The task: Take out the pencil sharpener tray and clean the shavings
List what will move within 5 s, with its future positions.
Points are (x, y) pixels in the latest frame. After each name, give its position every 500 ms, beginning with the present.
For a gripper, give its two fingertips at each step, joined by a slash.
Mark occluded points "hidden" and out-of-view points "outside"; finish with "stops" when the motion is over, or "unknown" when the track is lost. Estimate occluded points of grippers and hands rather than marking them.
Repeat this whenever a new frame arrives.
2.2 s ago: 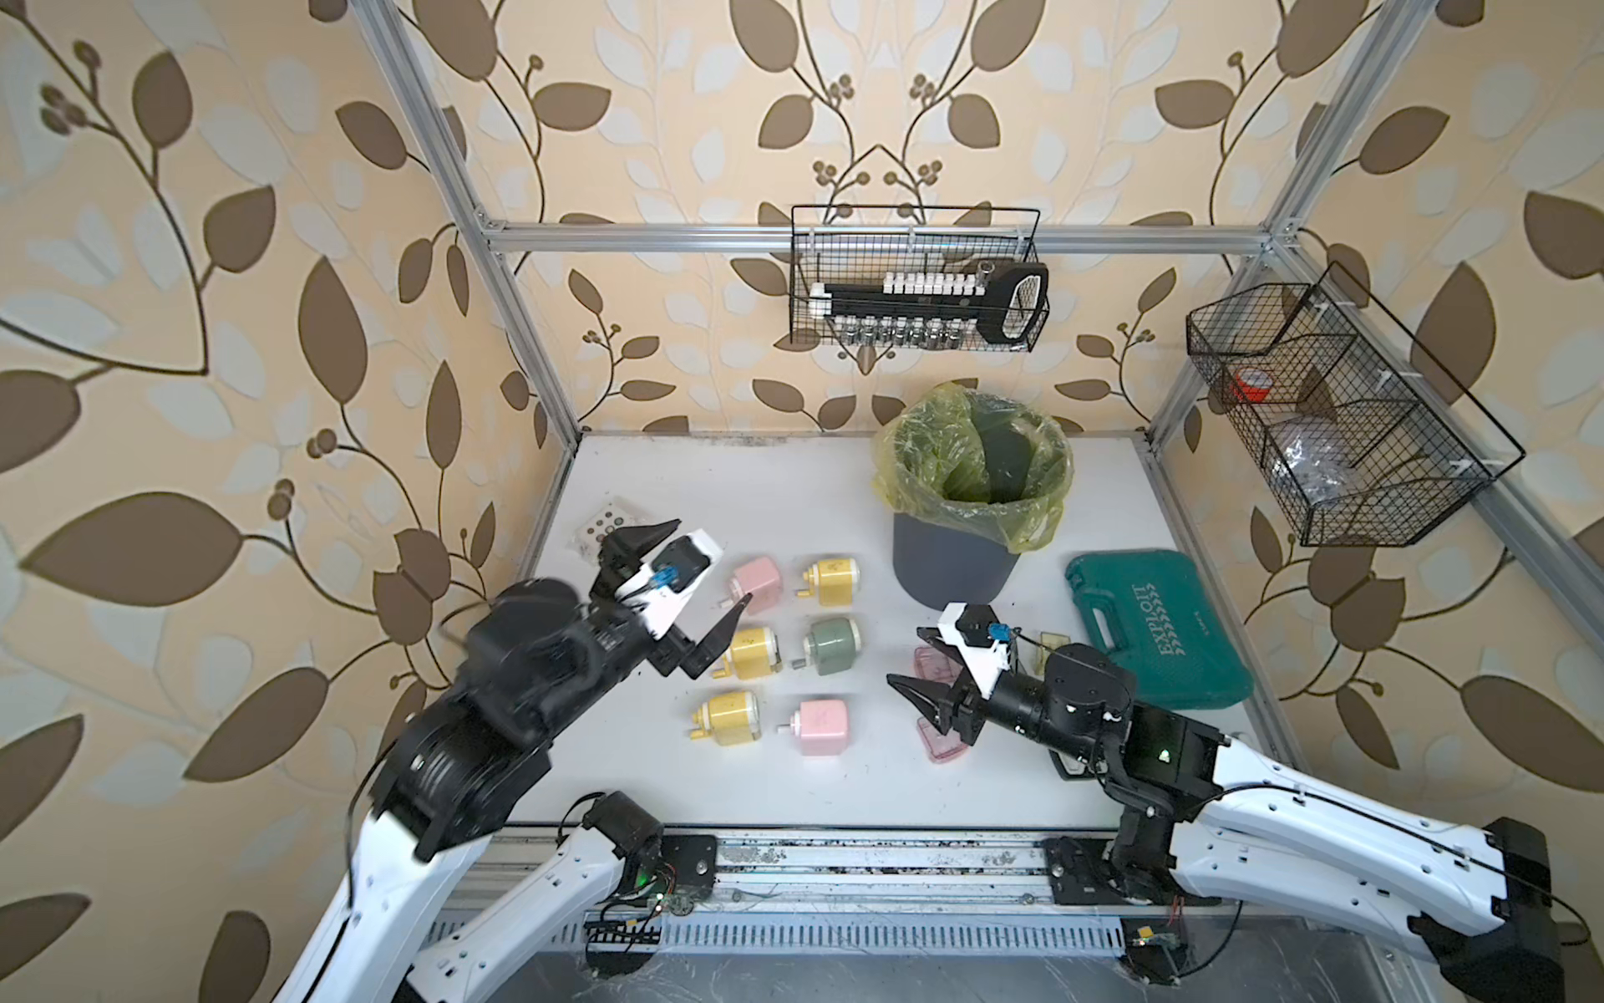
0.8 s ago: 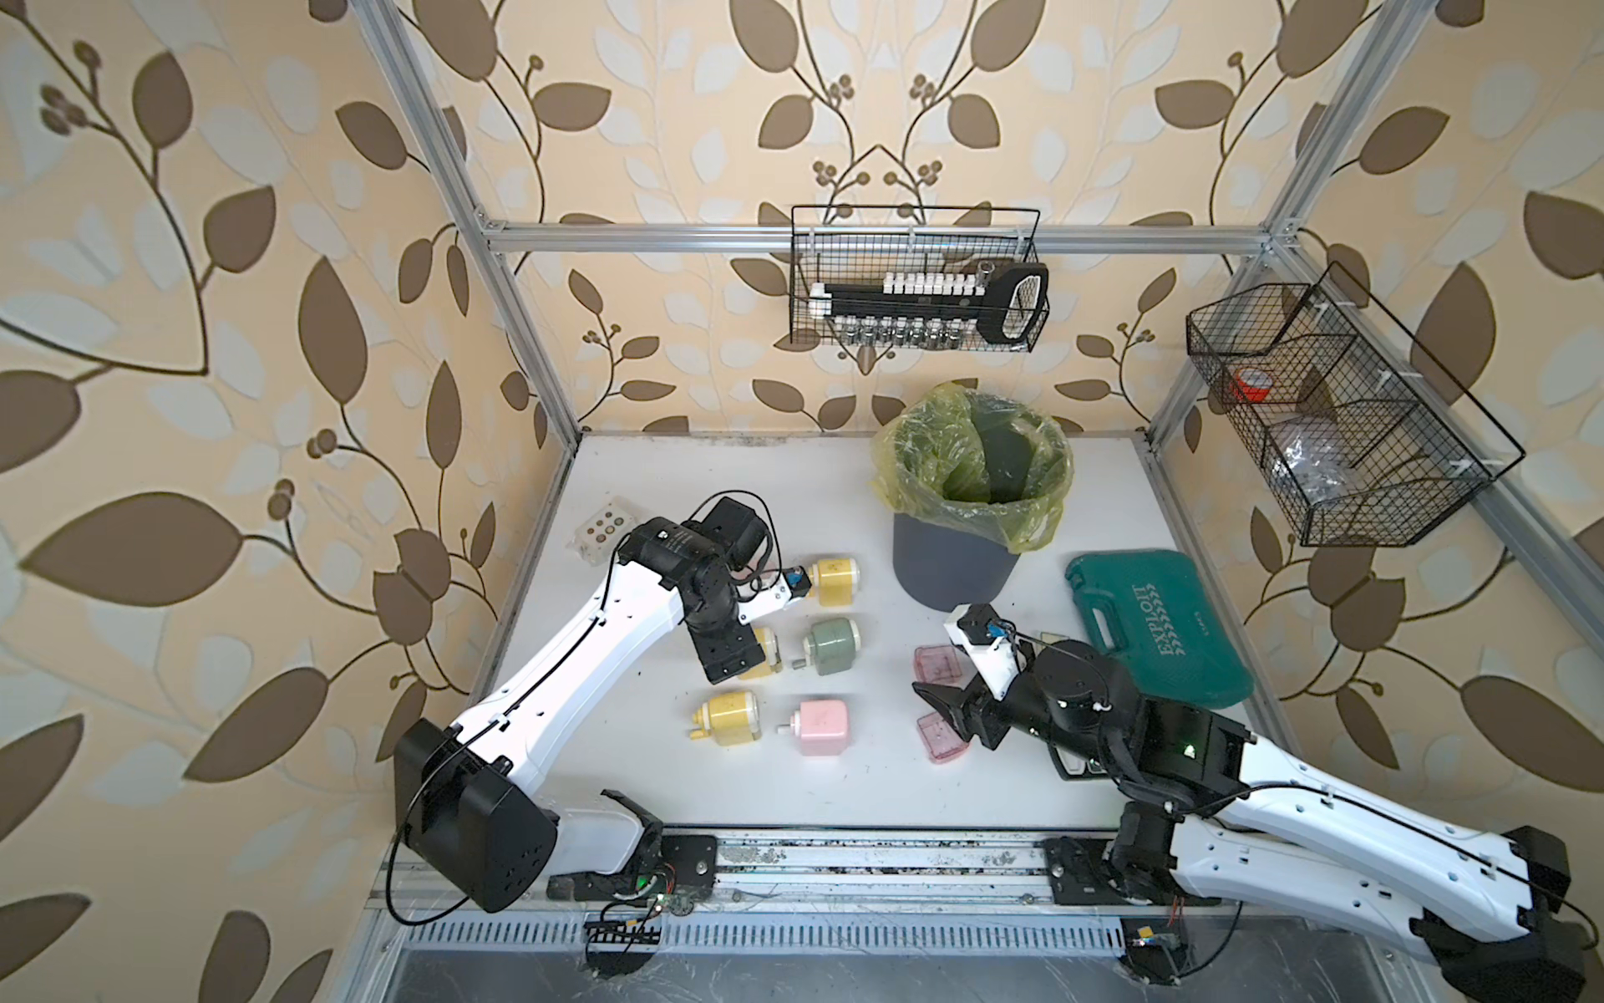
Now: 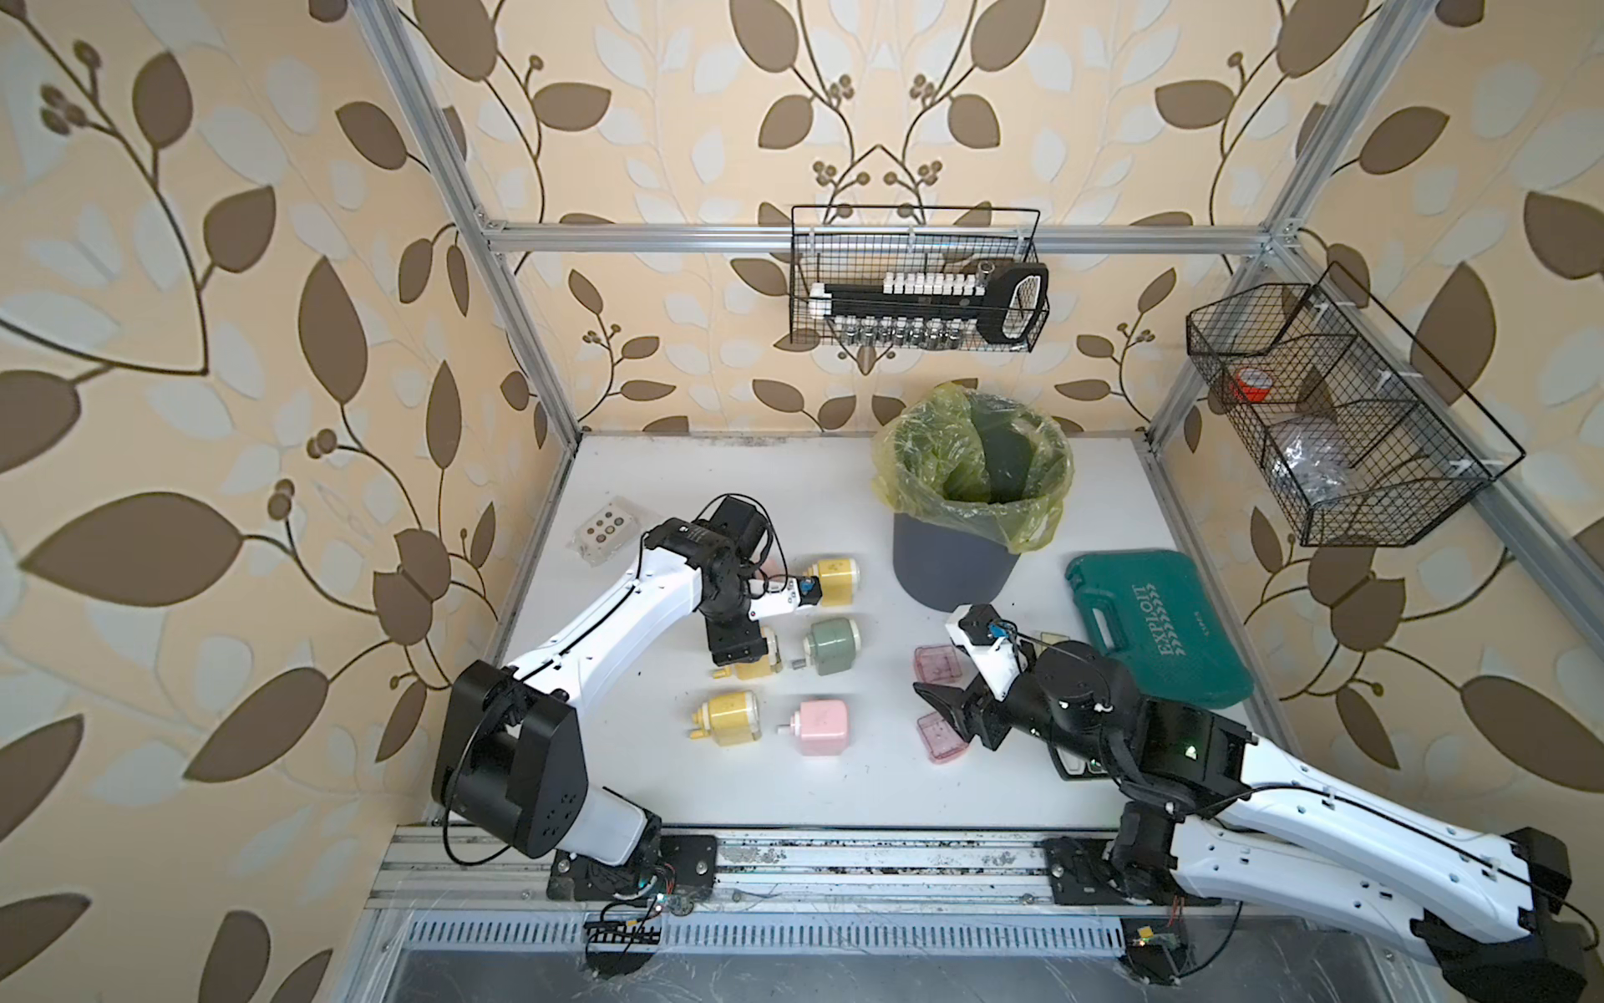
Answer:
yellow pencil sharpener: (749, 654) (749, 654) (749, 654) (750, 653) (764, 623) (775, 660) (785, 687) (788, 699) (788, 706) stops
translucent yellow shavings tray: (767, 652) (767, 652) (767, 652) (768, 650) (786, 622) (800, 662) (811, 689) (813, 700) (813, 706) stops
left gripper: (762, 657)/(752, 614) (764, 659)/(753, 620) (764, 662)/(754, 625) (763, 663)/(755, 628) (772, 637)/(765, 600) (784, 680)/(777, 638) (800, 709)/(789, 664) (804, 721)/(793, 675) (803, 730)/(793, 681) stops
right gripper: (912, 687)/(947, 629) (911, 689)/(945, 630) (910, 692)/(942, 632) (909, 694)/(941, 635) (895, 715)/(925, 649) (854, 728)/(877, 654) (833, 735)/(852, 659) (834, 736)/(847, 662) (832, 737)/(843, 665) stops

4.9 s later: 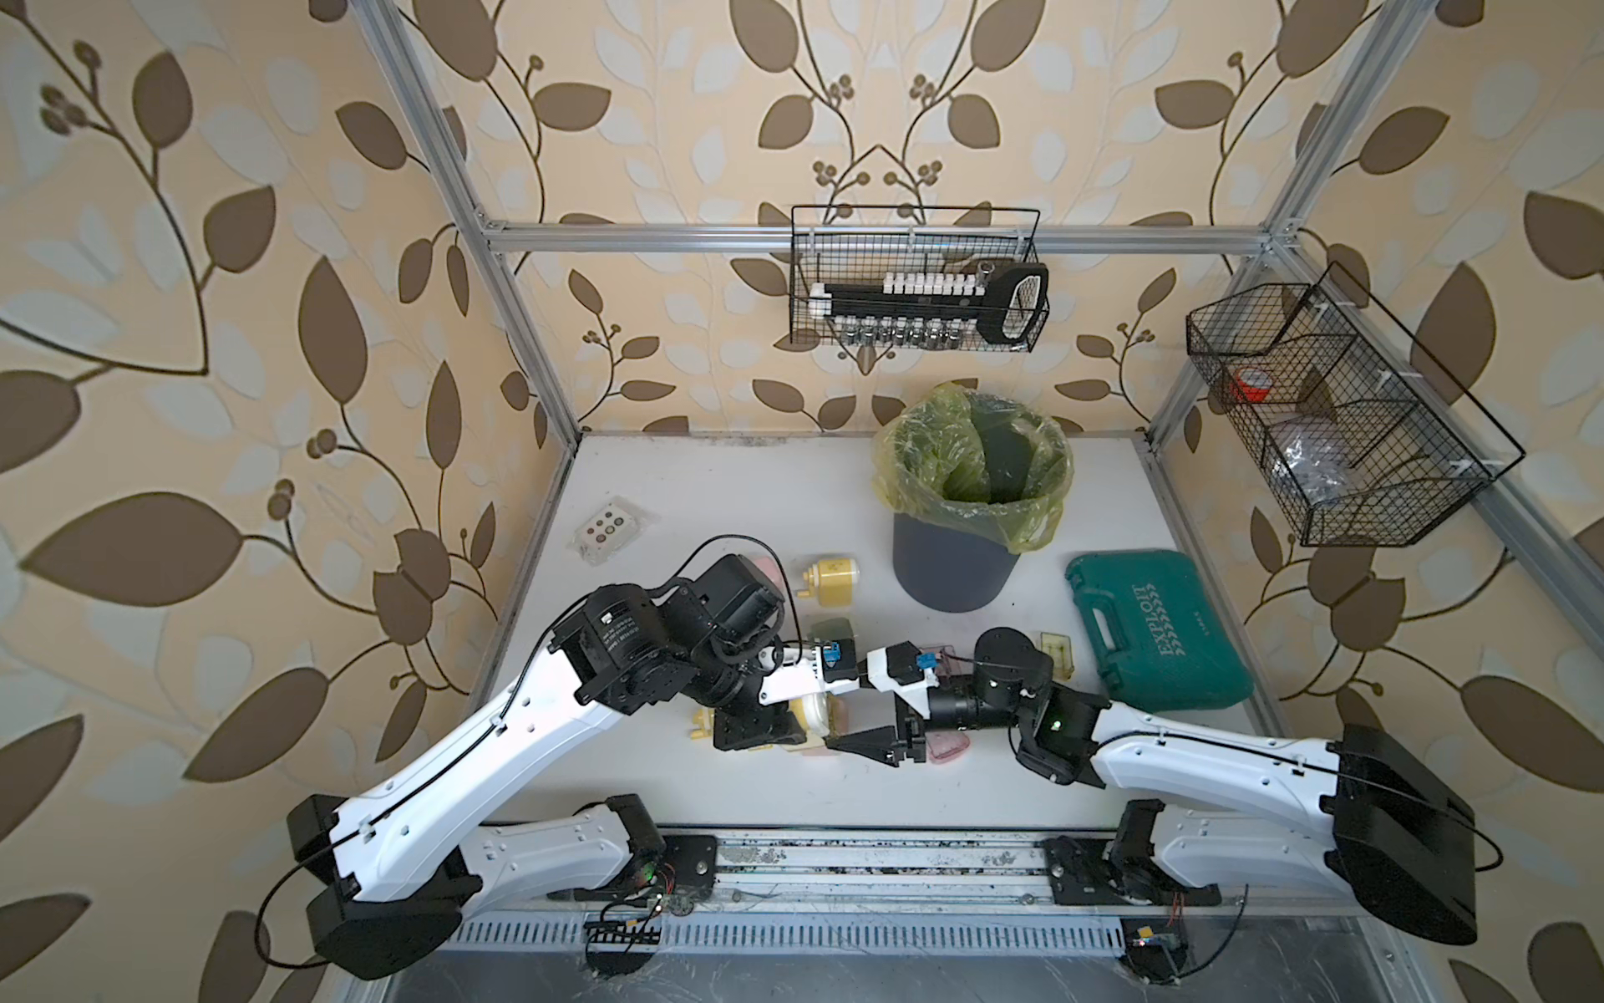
yellow pencil sharpener: (792, 712) (791, 713) (791, 715) (799, 717) (798, 717) (780, 713) (757, 652) (763, 651) stops
translucent yellow shavings tray: (817, 712) (817, 713) (820, 715) (833, 715) (848, 714) (870, 691) (942, 484) (964, 460) (986, 436) (995, 422) (983, 423)
left gripper: (807, 737)/(794, 687) (806, 738)/(794, 688) (807, 739)/(796, 690) (817, 737)/(802, 690) (814, 739)/(801, 690) (797, 730)/(785, 686) (767, 667)/(757, 627) (771, 667)/(762, 627) stops
right gripper: (825, 742)/(837, 675) (823, 742)/(836, 685) (826, 742)/(838, 694) (843, 740)/(853, 692) (861, 739)/(869, 689) (884, 715)/(896, 666) (952, 494)/(982, 466) (970, 477)/(996, 446) (988, 461)/(1010, 425) stops

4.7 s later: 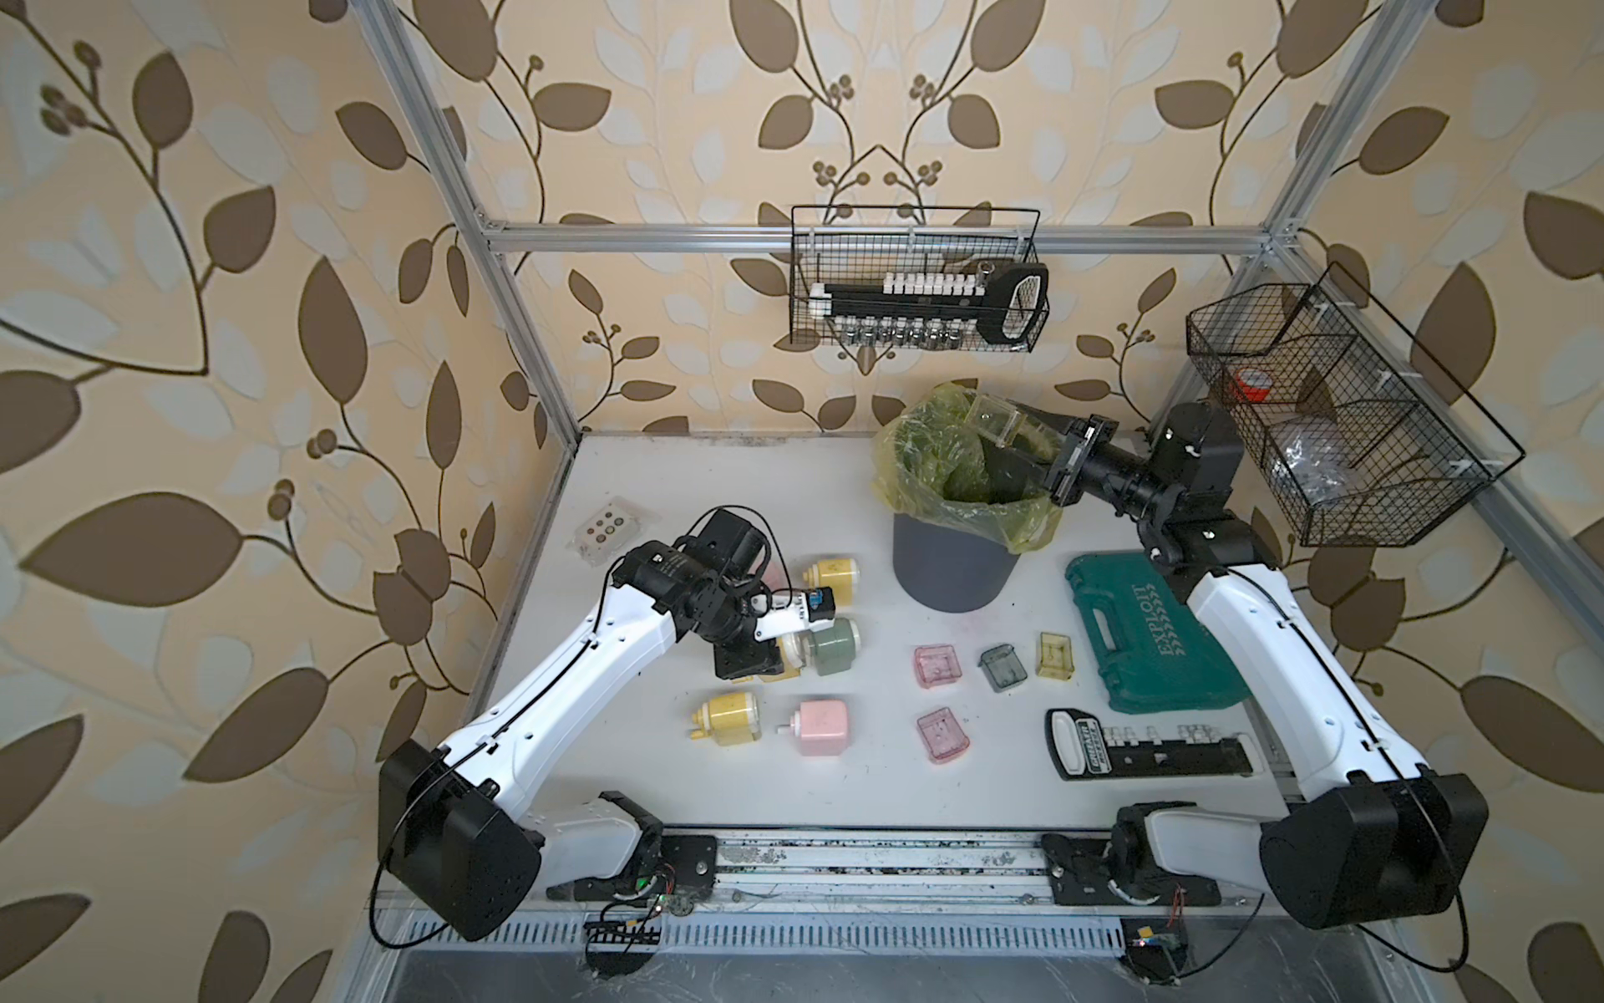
yellow pencil sharpener: (774, 649) (774, 647) (763, 650) (751, 653) (744, 658) stops
translucent yellow shavings tray: (995, 419) (975, 426) (978, 509) (981, 592) (992, 653) (994, 673) (1000, 677) (1014, 693) (990, 695) (985, 701) (989, 712)
right gripper: (990, 446)/(1012, 409) (980, 454)/(1000, 416) (975, 530)/(1002, 500) (970, 606)/(1004, 584) (977, 663)/(1013, 649) (977, 690)/(1015, 676) (982, 700)/(1023, 687) (997, 700)/(1035, 691) (974, 701)/(1012, 689) (971, 710)/(1008, 698) (978, 719)/(1013, 706)

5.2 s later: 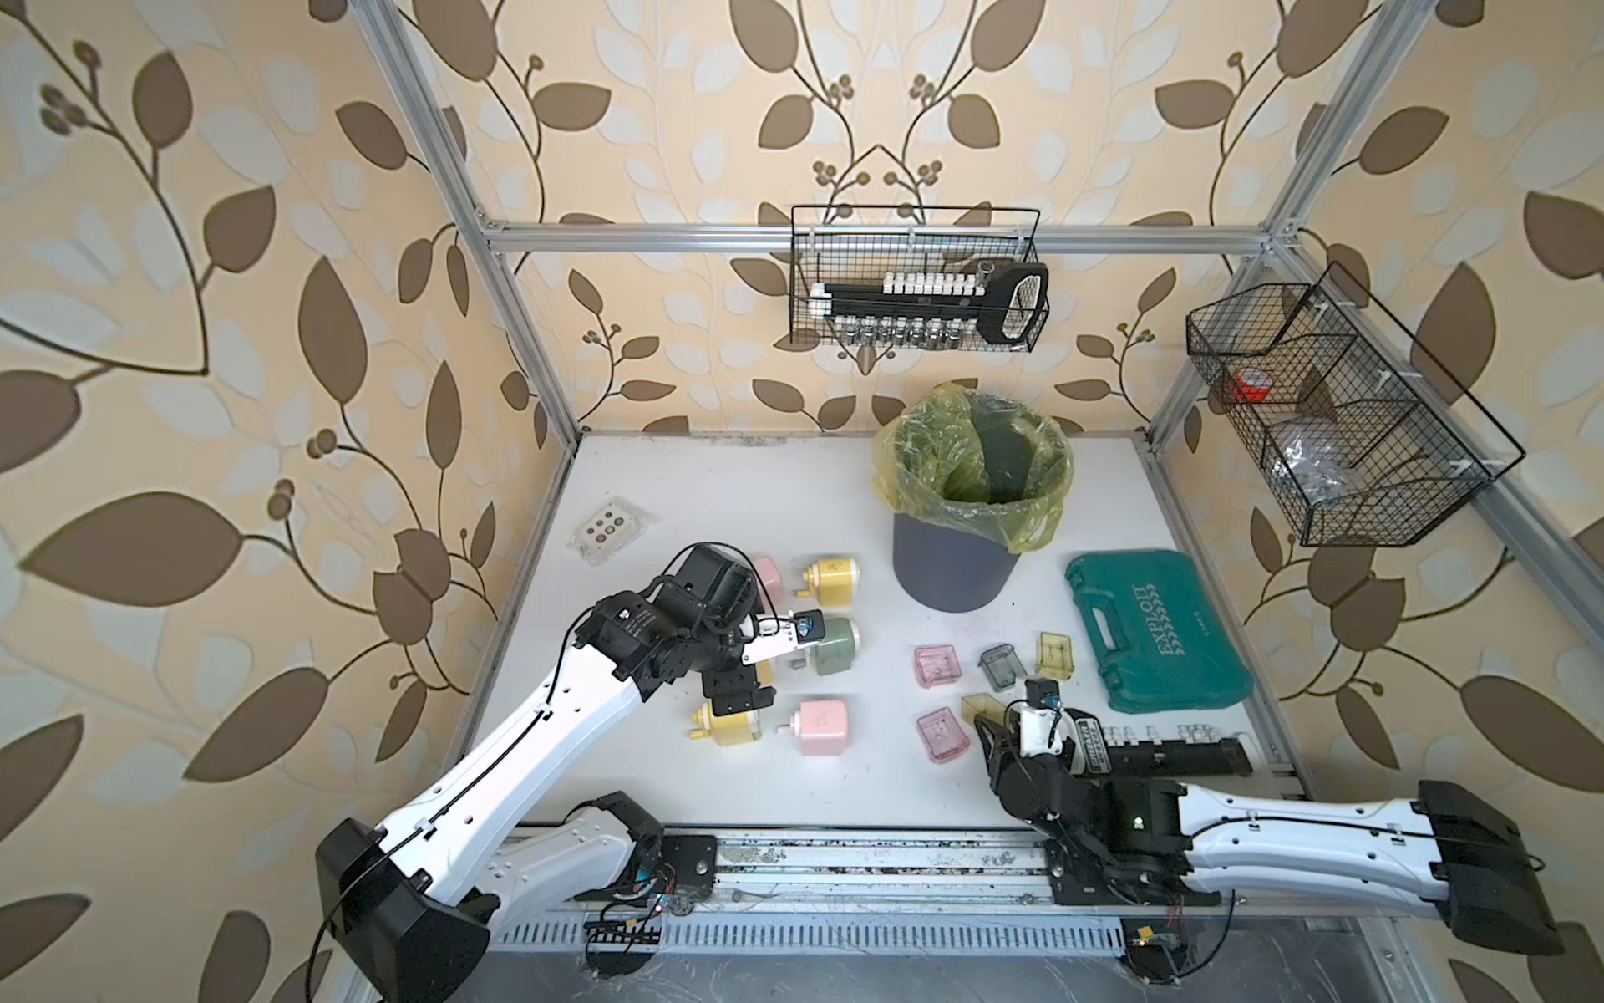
left gripper: (772, 700)/(757, 649) (764, 710)/(752, 659) (757, 730)/(744, 680) (754, 736)/(741, 686) stops
right gripper: (975, 722)/(1010, 707) (955, 725)/(993, 710) (957, 697)/(1002, 687) (983, 693)/(1018, 677) (970, 698)/(1001, 676) (986, 701)/(1008, 673) (978, 693)/(1009, 667) (966, 685)/(1007, 662) (964, 686)/(1004, 661) (961, 687)/(1001, 660) (942, 689)/(981, 655)

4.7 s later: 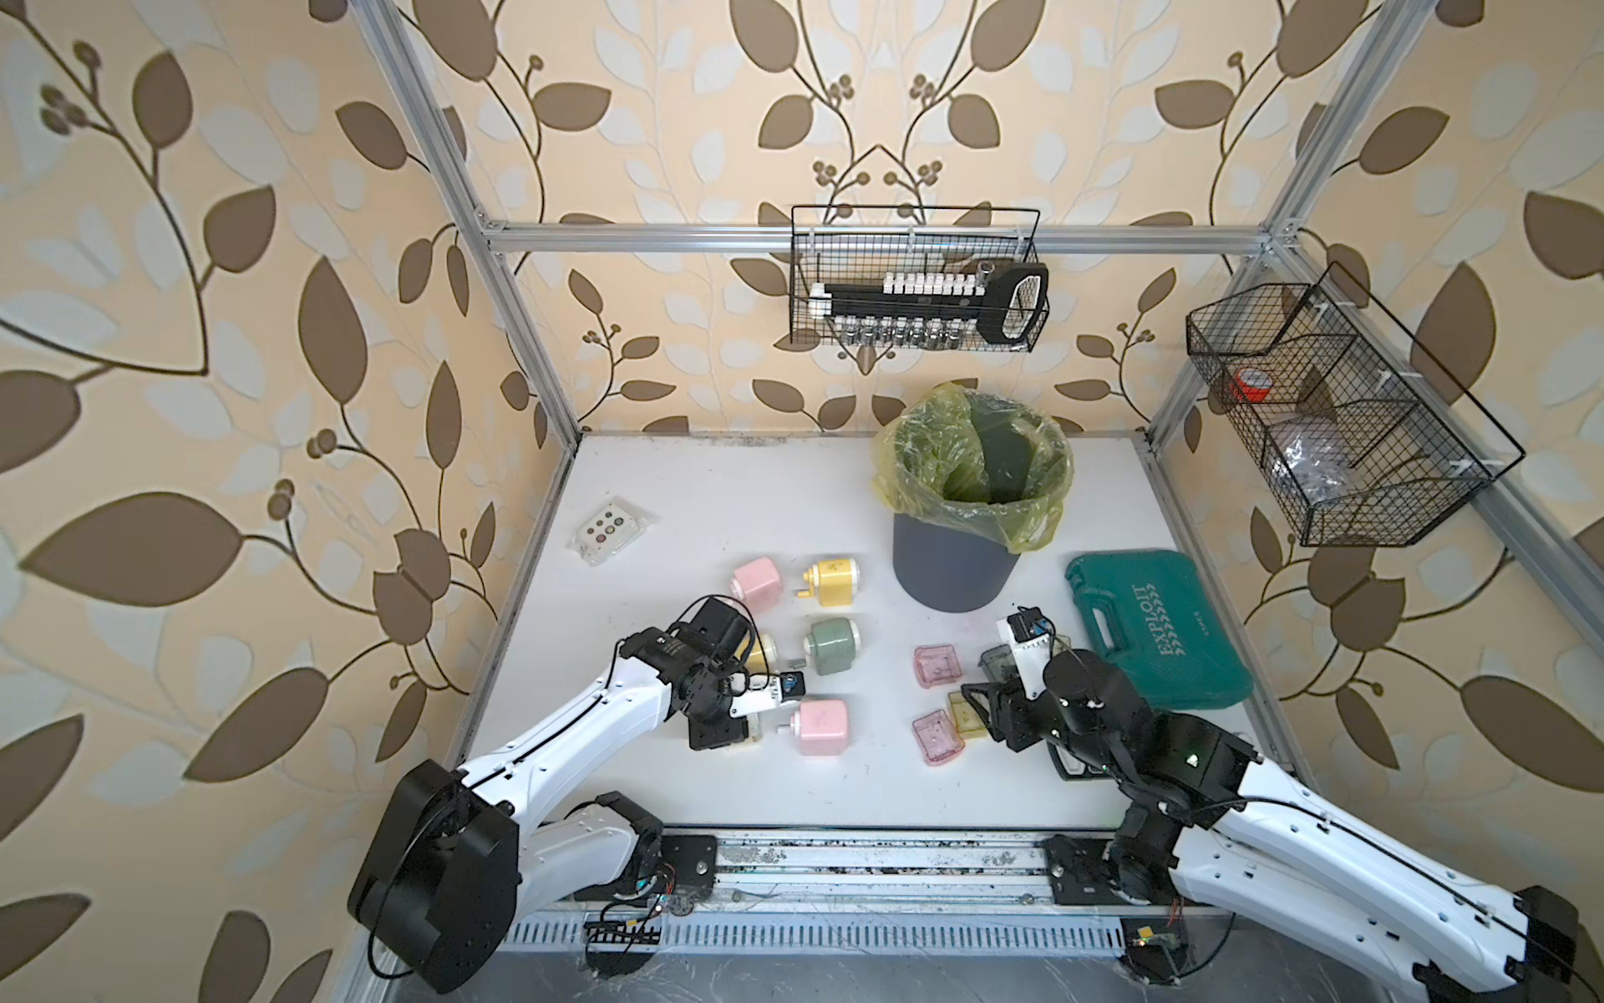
yellow pencil sharpener: (729, 720) (736, 712) (746, 712) (763, 723) (779, 735) (783, 738) (785, 740) (789, 739) (794, 738) stops
left gripper: (744, 737)/(737, 700) (744, 728)/(737, 690) (752, 728)/(744, 689) (771, 741)/(762, 699) (789, 755)/(779, 710) (794, 761)/(784, 713) (797, 762)/(787, 715) (802, 761)/(791, 714) stops
right gripper: (960, 687)/(1000, 659) (925, 690)/(964, 652) (891, 707)/(925, 656) (855, 745)/(881, 678) (819, 782)/(837, 700) (815, 775)/(832, 702) (812, 767)/(827, 707) (817, 765)/(831, 710) (822, 762)/(835, 712) (827, 760)/(840, 715) (834, 758)/(846, 713)

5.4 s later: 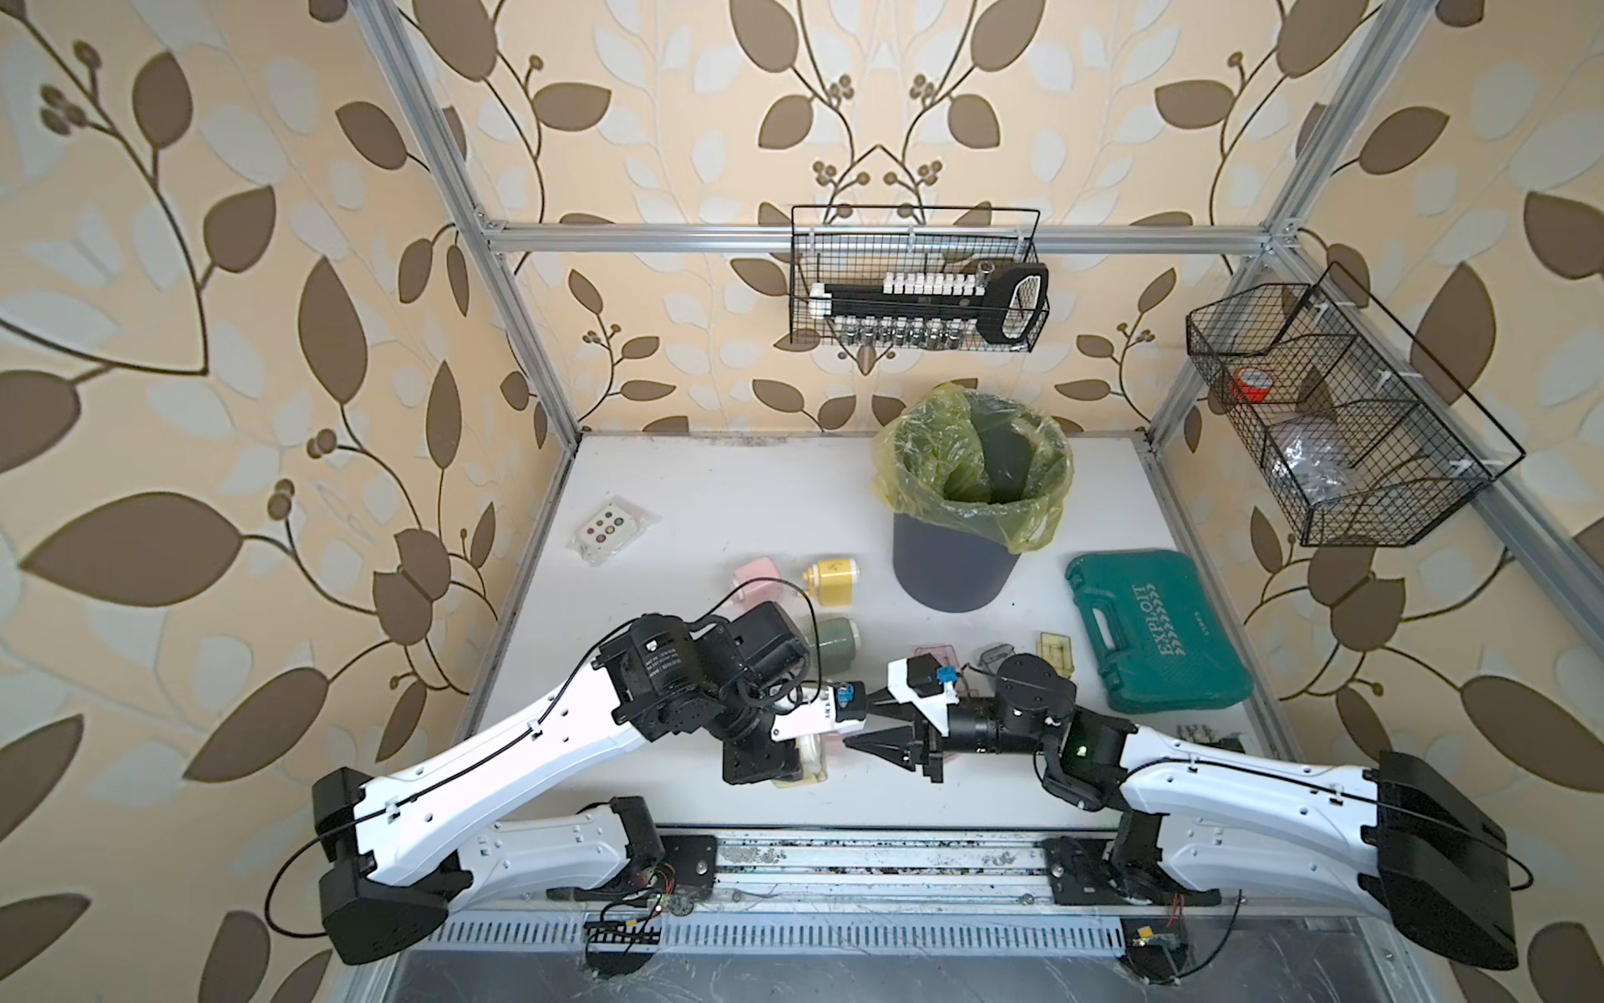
yellow pencil sharpener: (792, 752) (772, 770) (782, 760) (777, 762) (775, 762) (776, 760) (779, 757) (780, 757) (779, 751) (773, 734) (766, 718)
left gripper: (799, 772)/(789, 727) (782, 790)/(774, 742) (787, 780)/(779, 735) (785, 782)/(777, 737) (783, 782)/(775, 737) (785, 780)/(776, 735) (789, 777)/(779, 732) (791, 778)/(780, 732) (790, 773)/(779, 726) (784, 757)/(773, 711) (778, 740)/(766, 695)
right gripper: (842, 740)/(852, 705) (847, 747)/(855, 692) (830, 792)/(845, 717) (810, 795)/(827, 722) (805, 792)/(822, 721) (804, 789)/(821, 719) (808, 786)/(823, 717) (809, 785)/(825, 717) (810, 777)/(826, 711) (818, 756)/(829, 694) (825, 736)/(832, 678)

